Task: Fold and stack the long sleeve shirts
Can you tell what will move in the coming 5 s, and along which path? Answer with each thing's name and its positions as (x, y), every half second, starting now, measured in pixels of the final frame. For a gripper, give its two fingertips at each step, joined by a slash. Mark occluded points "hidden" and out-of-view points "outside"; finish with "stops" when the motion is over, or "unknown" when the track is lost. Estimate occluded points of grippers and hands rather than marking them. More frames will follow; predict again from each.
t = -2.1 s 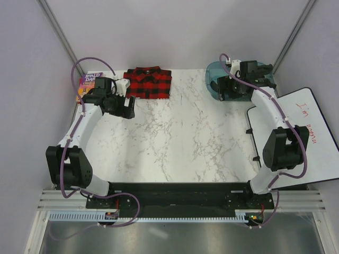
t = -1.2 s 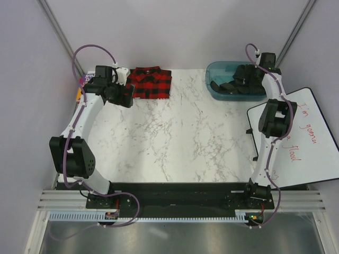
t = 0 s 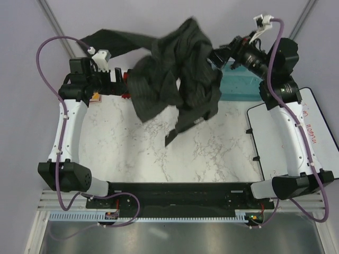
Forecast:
dark pinstriped long sleeve shirt: (172, 78) (173, 111) (173, 125) (172, 139) (166, 135) (159, 131) (154, 130) (152, 130) (142, 104) (144, 98) (156, 135)
robot's left gripper: (110, 86)/(127, 88) (116, 122)/(129, 130) (139, 156)/(142, 171) (143, 155)/(143, 155) (140, 108)/(140, 108) (142, 83)/(142, 83) (114, 94)/(114, 94) (110, 99)/(110, 99) (101, 69)/(101, 69) (93, 50)/(93, 50) (115, 130)/(118, 132)
robot's right gripper: (207, 51)/(220, 47) (207, 125)/(218, 119) (204, 152)/(211, 147) (206, 138)/(206, 138) (204, 110)/(214, 102) (203, 117)/(210, 109) (188, 145)/(193, 136) (180, 157)/(183, 147) (181, 91)/(181, 91) (200, 85)/(200, 85) (209, 155)/(210, 142)

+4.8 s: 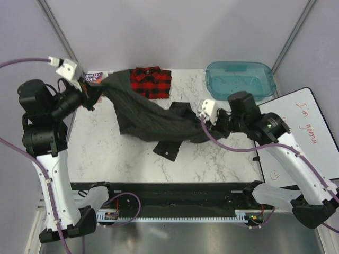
dark pinstriped long sleeve shirt: (154, 117) (159, 152) (160, 157) (164, 150) (165, 144) (165, 139) (166, 139) (167, 142) stops
robot's left gripper: (106, 84)/(106, 84) (114, 146)/(121, 153) (110, 113)/(119, 118) (113, 134)/(115, 135) (94, 152)/(94, 152) (107, 110)/(115, 115) (134, 122)/(134, 122) (156, 162)/(157, 165) (144, 118)/(148, 127) (163, 125)/(160, 134) (157, 135)/(157, 135)
robot's right gripper: (207, 130)/(208, 127) (205, 146)/(208, 136) (185, 120)/(193, 115) (197, 107)/(197, 107) (204, 91)/(204, 91) (206, 102)/(206, 102) (207, 105)/(207, 105) (208, 108)/(208, 108) (209, 111)/(209, 111) stops

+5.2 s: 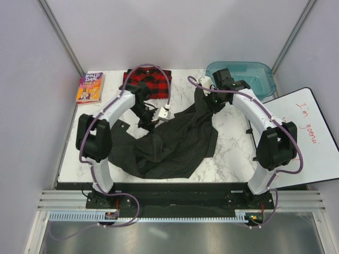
dark pinstriped long sleeve shirt: (168, 143) (164, 140) (157, 137) (157, 138) (157, 139) (157, 138) (157, 138) (157, 138) (156, 137) (156, 132) (154, 134)
robot's left gripper: (154, 132)/(154, 132) (116, 112)/(116, 112) (100, 106)/(100, 106) (98, 111)/(98, 111) (99, 111)/(99, 111) (99, 110)/(99, 110) (99, 110)/(99, 110) (100, 110)/(100, 110) (101, 105)/(101, 105) (102, 91)/(102, 91) (106, 100)/(106, 100)
robot's right gripper: (210, 111)/(210, 111) (211, 99)/(211, 99) (187, 107)/(194, 99) (201, 118)/(203, 118) (179, 134)/(181, 131) (206, 108)/(208, 107) (205, 112)/(207, 110) (200, 111)/(205, 108) (204, 98)/(204, 98) (217, 61)/(217, 61) (176, 95)/(177, 94)

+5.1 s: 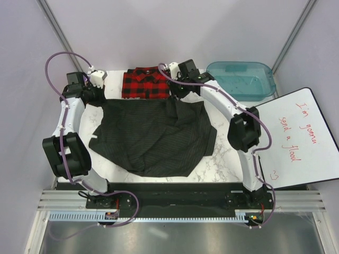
dark pinstriped long sleeve shirt: (154, 134) (154, 134) (154, 134) (156, 131) (157, 128) (172, 104) (192, 74) (180, 111) (162, 133) (161, 145) (160, 144)
robot's left gripper: (106, 101)/(106, 101) (109, 102)/(109, 102) (110, 103)/(110, 103) (109, 100)/(109, 100) (97, 94)/(97, 94) (95, 72)/(95, 72) (72, 69)/(72, 69) (22, 47)/(22, 47) (96, 92)/(96, 92) (104, 96)/(104, 96) (92, 97)/(103, 100)
robot's right gripper: (173, 98)/(177, 94) (186, 103)/(193, 97) (178, 113)/(185, 109) (180, 100)/(180, 100) (207, 59)/(207, 59) (220, 28)/(220, 28) outside outside (221, 34)/(221, 34) (181, 56)/(181, 56) (179, 84)/(189, 70)

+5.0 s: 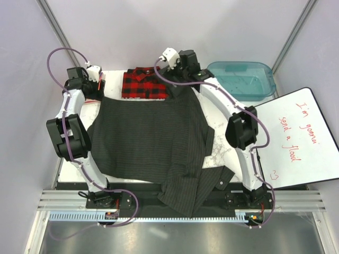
dark pinstriped long sleeve shirt: (160, 144) (160, 144) (159, 141) (162, 137) (162, 138) (164, 145) stops
robot's left gripper: (93, 93)/(104, 96) (105, 136)/(112, 140) (104, 148)/(108, 150) (102, 134)/(108, 137) (104, 144)/(110, 147) (106, 156)/(111, 161) (104, 106)/(114, 111) (102, 106)/(113, 109) (102, 108)/(113, 111) (103, 107)/(111, 110) (97, 107)/(103, 109)
robot's right gripper: (173, 78)/(184, 65) (199, 134)/(202, 130) (212, 130)/(215, 127) (213, 127)/(217, 121) (206, 143)/(208, 138) (214, 159)/(216, 152) (195, 93)/(202, 87) (189, 91)/(195, 88) (188, 91)/(195, 88) (191, 90)/(191, 90) (191, 90)/(191, 90)

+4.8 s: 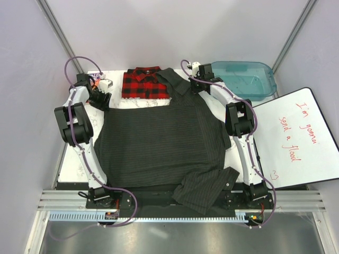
robot's left gripper: (102, 107)/(109, 110) (93, 114)/(97, 115) (109, 126)/(110, 126) (110, 129)/(112, 129) (102, 126)/(103, 126) (104, 131)/(107, 131) (104, 132)/(104, 132) (96, 129)/(96, 129) (94, 108)/(100, 109) (106, 105)/(111, 108) (108, 108)/(108, 108)

